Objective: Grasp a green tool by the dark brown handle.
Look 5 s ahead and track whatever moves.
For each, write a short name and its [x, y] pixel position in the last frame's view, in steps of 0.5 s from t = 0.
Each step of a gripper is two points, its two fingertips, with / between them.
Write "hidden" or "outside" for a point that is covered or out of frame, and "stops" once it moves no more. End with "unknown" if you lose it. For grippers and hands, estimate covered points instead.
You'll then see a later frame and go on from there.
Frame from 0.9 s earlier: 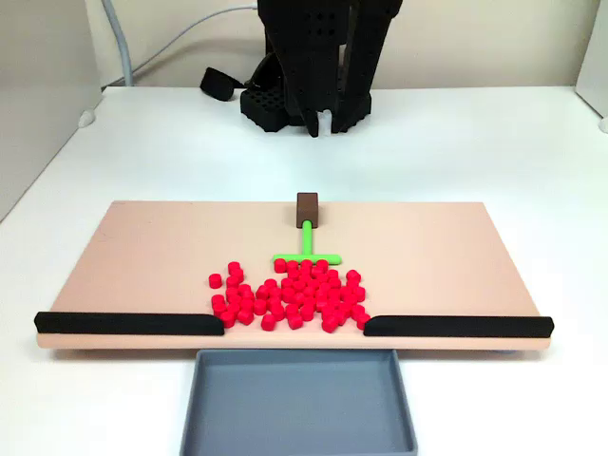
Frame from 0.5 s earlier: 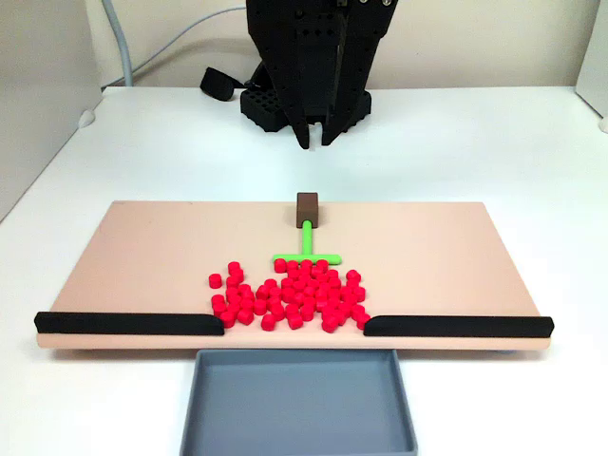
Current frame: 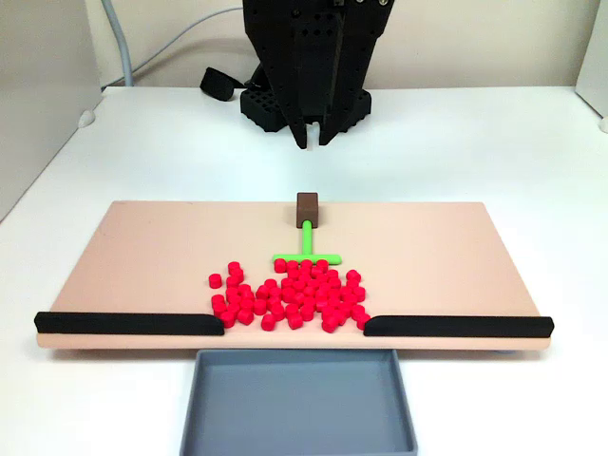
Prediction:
green T-shaped tool with brown handle: [307, 230] [307, 230] [307, 230] [307, 230] [307, 230] [307, 230] [307, 230] [307, 230] [303, 230] [307, 226] [306, 183]
gripper: [309, 147]/[309, 147] [309, 147]/[309, 147] [305, 146]/[305, 146] [290, 154]/[290, 154] [293, 180]/[307, 180] [285, 192]/[329, 192] [281, 209]/[316, 208] [288, 214]/[314, 213] [290, 215]/[310, 215] [297, 213]/[312, 214] [298, 134]/[313, 134]

